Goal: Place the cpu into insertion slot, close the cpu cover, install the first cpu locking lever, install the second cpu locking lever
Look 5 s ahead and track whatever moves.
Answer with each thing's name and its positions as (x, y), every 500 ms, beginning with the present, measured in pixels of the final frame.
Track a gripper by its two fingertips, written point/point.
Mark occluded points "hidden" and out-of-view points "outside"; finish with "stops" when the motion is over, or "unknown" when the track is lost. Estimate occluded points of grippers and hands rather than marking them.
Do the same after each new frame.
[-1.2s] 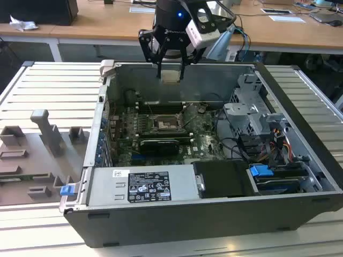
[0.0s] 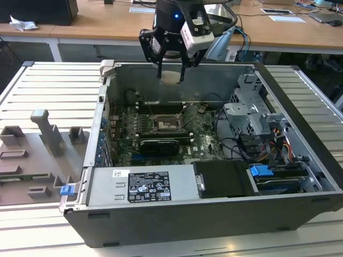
silver CPU chip: (170, 78) (171, 79) (171, 80) (172, 81) (172, 82) (172, 83) (172, 84) (172, 86) (173, 87) (172, 89) (172, 90)
gripper: (180, 81)/(161, 79) (181, 82)/(162, 79) (181, 84)/(163, 79) (182, 86)/(165, 80) (182, 88)/(166, 80) (181, 89)/(167, 81) (181, 91)/(168, 82) (181, 93)/(170, 83) (180, 94)/(171, 84) (180, 95)/(171, 84) (179, 97)/(172, 86)

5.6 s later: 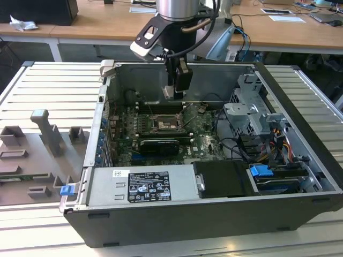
silver CPU chip: (172, 92) (172, 95) (172, 97) (171, 100) (171, 103) (171, 106) (170, 111) (169, 114) (168, 117) (167, 119) (167, 120)
gripper: (177, 100)/(173, 89) (177, 104)/(173, 92) (176, 107)/(174, 95) (176, 109)/(173, 97) (175, 112)/(173, 100) (175, 115)/(172, 103) (174, 119)/(172, 107) (173, 122)/(170, 111) (170, 125)/(168, 113) (169, 127)/(168, 115) (169, 128)/(167, 117)

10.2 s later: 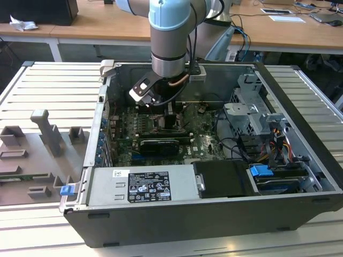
gripper: (169, 130)/(167, 119) (169, 130)/(167, 119) (169, 131)/(167, 120) (169, 131)/(167, 119) (169, 129)/(167, 117) (168, 125)/(168, 120) (168, 123)/(168, 122) (168, 122)/(168, 122) (169, 122)/(169, 122) (171, 122)/(171, 122) (172, 120)/(172, 120)

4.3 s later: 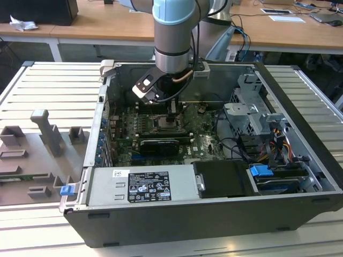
gripper: (171, 122)/(171, 122) (172, 122)/(172, 121) (174, 119)/(174, 119) (175, 114)/(175, 114) (176, 110)/(176, 110) (184, 109)/(184, 109) (187, 108)/(187, 108) (192, 108)/(192, 107) (197, 107)/(196, 107) (199, 107)/(199, 107) (202, 108)/(202, 108)

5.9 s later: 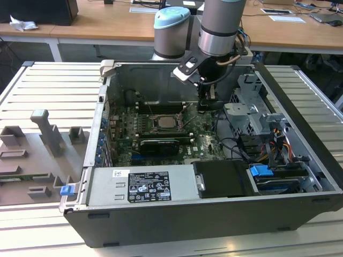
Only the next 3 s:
metal CPU socket cover: (183, 114) (182, 114) (180, 114) (178, 114) (175, 117) (171, 119) (167, 122)
gripper: (202, 111)/(202, 110) (199, 111)/(199, 111) (193, 111)/(193, 111) (188, 112)/(188, 112) (184, 114)/(184, 113) (180, 115)/(180, 115) (175, 116)/(175, 116)

